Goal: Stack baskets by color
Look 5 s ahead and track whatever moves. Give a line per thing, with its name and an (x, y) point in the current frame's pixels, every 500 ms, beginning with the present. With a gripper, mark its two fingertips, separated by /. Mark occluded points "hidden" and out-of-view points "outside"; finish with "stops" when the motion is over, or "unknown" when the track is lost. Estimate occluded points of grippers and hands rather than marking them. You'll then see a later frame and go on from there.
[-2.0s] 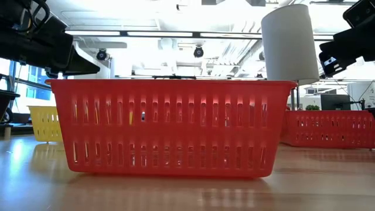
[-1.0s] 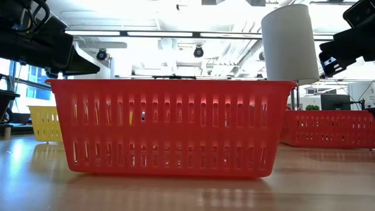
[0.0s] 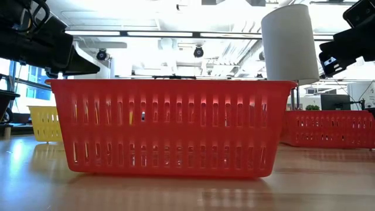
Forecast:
robot's right gripper: (334, 39)/(323, 47) (334, 39)/(323, 46) (332, 40)/(321, 47) (322, 41)/(313, 48) (315, 4)/(308, 13) outside (297, 4)/(295, 11) (285, 19)/(286, 25) (271, 44)/(273, 48) (259, 77)/(259, 80) (251, 107)/(250, 107)

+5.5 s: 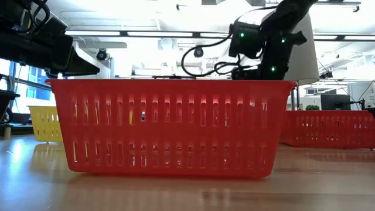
black slotted basket: hidden hidden (270, 116) (294, 86) (332, 67) (354, 53) (369, 67) (374, 84) (374, 90) (374, 102) (374, 109)
black slotted basket: (374, 116) (374, 116) (374, 116) (374, 116) (374, 116) (374, 116) (374, 116) (374, 116) (374, 118) (373, 125) (374, 124)
robot's right gripper: (255, 130)/(255, 128) (255, 129)/(255, 129) (255, 108)/(255, 108) (277, 81)/(277, 81) (315, 59)/(315, 59) outside outside outside outside outside outside

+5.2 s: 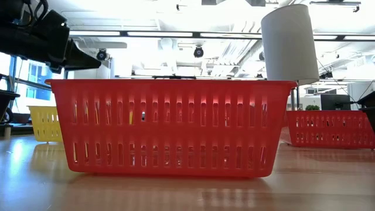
black slotted basket: (374, 123) (374, 117) (374, 115) hidden hidden hidden hidden hidden hidden hidden hidden
robot's left gripper: (99, 65)/(101, 63) (100, 62)/(101, 61) (99, 62)/(101, 61) (99, 62)/(101, 61) (100, 58)/(101, 57) (102, 43)/(103, 41) (97, 56)/(95, 53) (77, 57)/(71, 52) (47, 53)/(36, 46) (4, 71)/outside outside
robot's right gripper: outside outside outside outside outside outside (353, 62)/(345, 60) (293, 69)/(294, 66) (266, 65)/(269, 61) (236, 43)/(240, 41) (231, 54)/(235, 51)

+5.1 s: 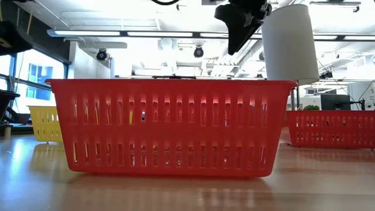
black slotted basket: (0, 111) (0, 111) (0, 111) (1, 118) (15, 108) (42, 88) (71, 65) (94, 55) (104, 62) (108, 72) (114, 73)
robot's left gripper: outside outside outside outside outside (20, 91)/(20, 91) (66, 61)/(66, 61) (98, 50)/(98, 50) (99, 57)/(99, 57) (105, 68)/(105, 68) (109, 65)/(109, 65)
robot's right gripper: (231, 56)/(235, 53) (230, 58)/(234, 56) (231, 60)/(235, 57) (230, 63)/(234, 62) (204, 53)/(207, 55) (159, 16)/(160, 21) (150, 2)/(151, 8) (151, 9)/(151, 14) (150, 20)/(151, 25) (146, 45)/(146, 47) (144, 53)/(145, 53)

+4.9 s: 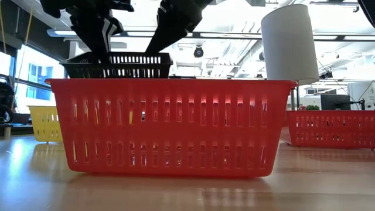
black slotted basket: (116, 73) (115, 73) (120, 73) (128, 72) (155, 74) (190, 63) (243, 49) (318, 16) (355, 24) (372, 45) hidden
robot's left gripper: (109, 65)/(109, 65) (108, 66)/(108, 66) (115, 64)/(115, 64) (124, 60)/(123, 60) (122, 60)/(116, 59) (123, 60)/(117, 59) (123, 60)/(117, 59) (123, 60)/(118, 58) (123, 60)/(118, 58) (129, 57)/(125, 55) (135, 54)/(132, 52)
robot's right gripper: (147, 56)/(147, 56) (145, 51)/(145, 50) (152, 61)/(153, 61) (159, 65)/(159, 65) (178, 71)/(178, 71) (208, 53)/(208, 53) (257, 45)/(257, 45) (326, 26)/(326, 26) outside outside outside

